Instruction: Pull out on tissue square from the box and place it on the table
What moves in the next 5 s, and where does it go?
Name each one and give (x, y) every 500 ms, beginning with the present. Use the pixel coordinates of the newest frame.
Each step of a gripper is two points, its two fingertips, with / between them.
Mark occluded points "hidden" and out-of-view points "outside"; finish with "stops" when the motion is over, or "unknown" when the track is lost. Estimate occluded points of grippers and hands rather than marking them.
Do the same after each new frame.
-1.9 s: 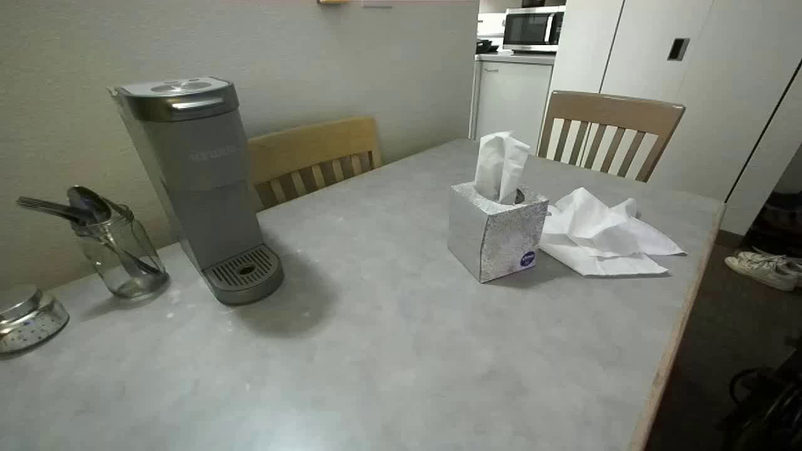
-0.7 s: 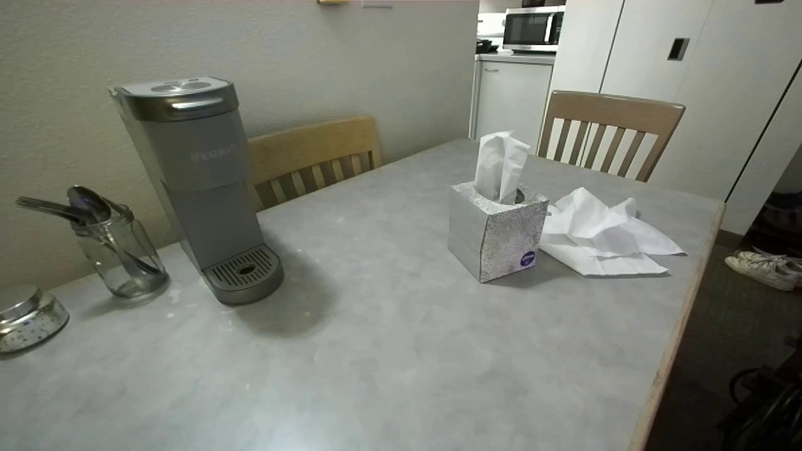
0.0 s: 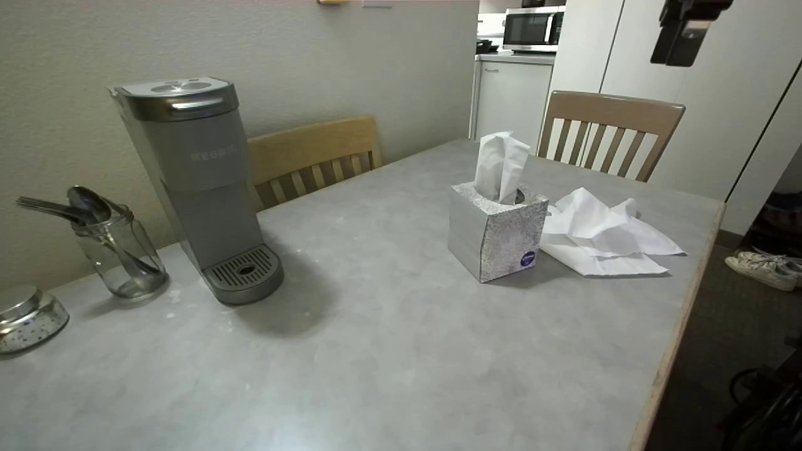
gripper: (659, 62)/(677, 65) (623, 96)/(636, 107) (582, 108)/(580, 123) (551, 119)/(530, 133) (534, 124)/(502, 139) (536, 135)/(501, 152) (540, 136)/(505, 154) (533, 141)/(513, 152) (524, 145)/(522, 146) (524, 145)/(523, 145) (512, 140)/(512, 140)

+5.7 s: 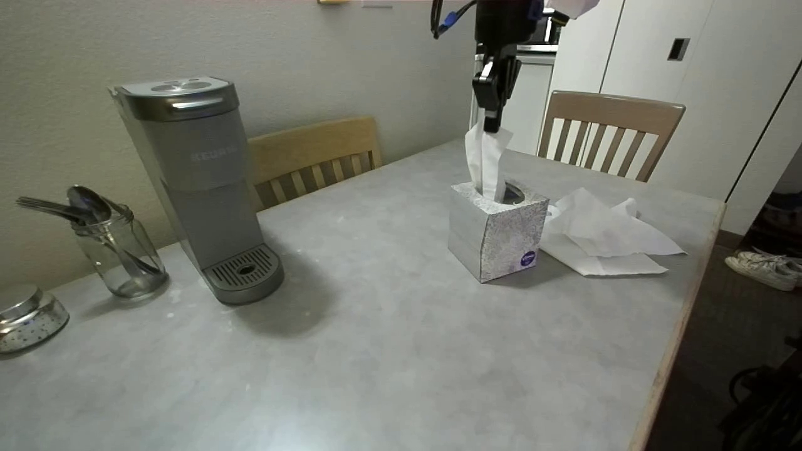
white tissue: (486, 159) (486, 162) (487, 162) (489, 162) (495, 154) (522, 117) (559, 68) (593, 87) (610, 77) (616, 114) (618, 162)
gripper: (491, 130)/(491, 130) (488, 134)/(488, 134) (487, 134)/(485, 136) (484, 136)/(483, 136) (484, 136)/(484, 136) (550, 33)/(550, 33) outside (624, 25)/(624, 26) (643, 18)/(643, 18) (653, 50)/(652, 51) (644, 115)/(644, 116)

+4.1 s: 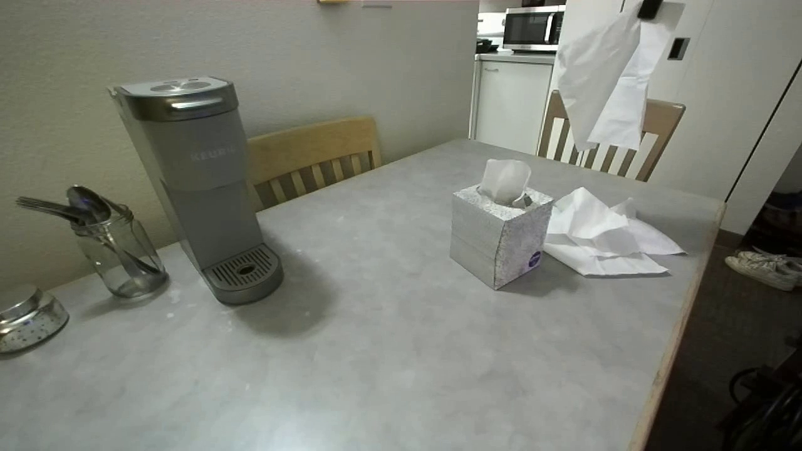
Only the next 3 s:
white tissue: (613, 75) (616, 120) (619, 170) (614, 203) (612, 212) (615, 212) (619, 213)
gripper: (647, 17)/(646, 18) (651, 58)/(651, 58) (644, 123)/(644, 123) (650, 174)/(650, 174) (648, 197)/(648, 197) (643, 175)/(639, 179) (662, 91)/(649, 93)

